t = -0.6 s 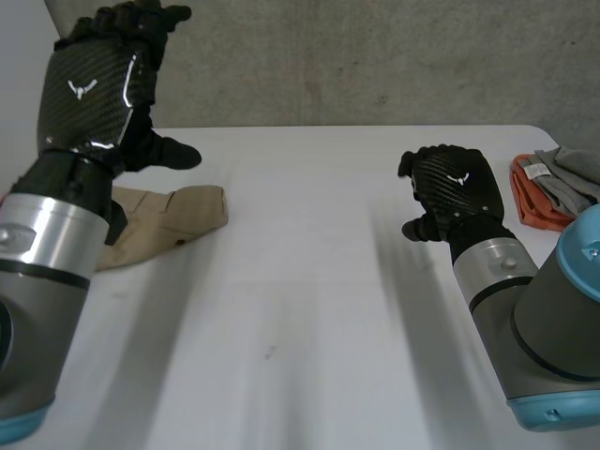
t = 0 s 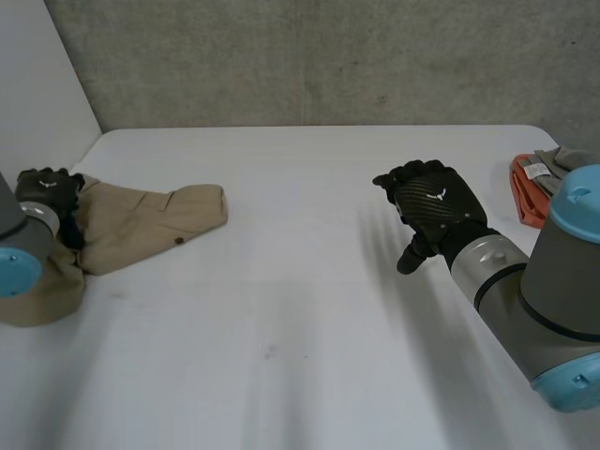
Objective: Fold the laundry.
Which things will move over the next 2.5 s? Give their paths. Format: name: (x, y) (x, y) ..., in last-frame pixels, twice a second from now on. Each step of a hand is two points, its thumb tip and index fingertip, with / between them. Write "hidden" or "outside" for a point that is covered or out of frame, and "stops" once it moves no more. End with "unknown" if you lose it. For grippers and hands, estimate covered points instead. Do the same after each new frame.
khaki shorts: (97, 240) (190, 269) (282, 299) (350, 308) (321, 236) (293, 165)
left robot hand: (80, 244)/(81, 178) (140, 248)/(150, 170) (200, 253)/(219, 162) (244, 251)/(267, 153) (221, 221)/(236, 142) (198, 190)/(204, 131)
right robot hand: (400, 270)/(374, 182) (415, 264)/(387, 177) (430, 257)/(400, 173) (438, 242)/(408, 163) (419, 192)/(396, 134) (400, 142)/(384, 105)

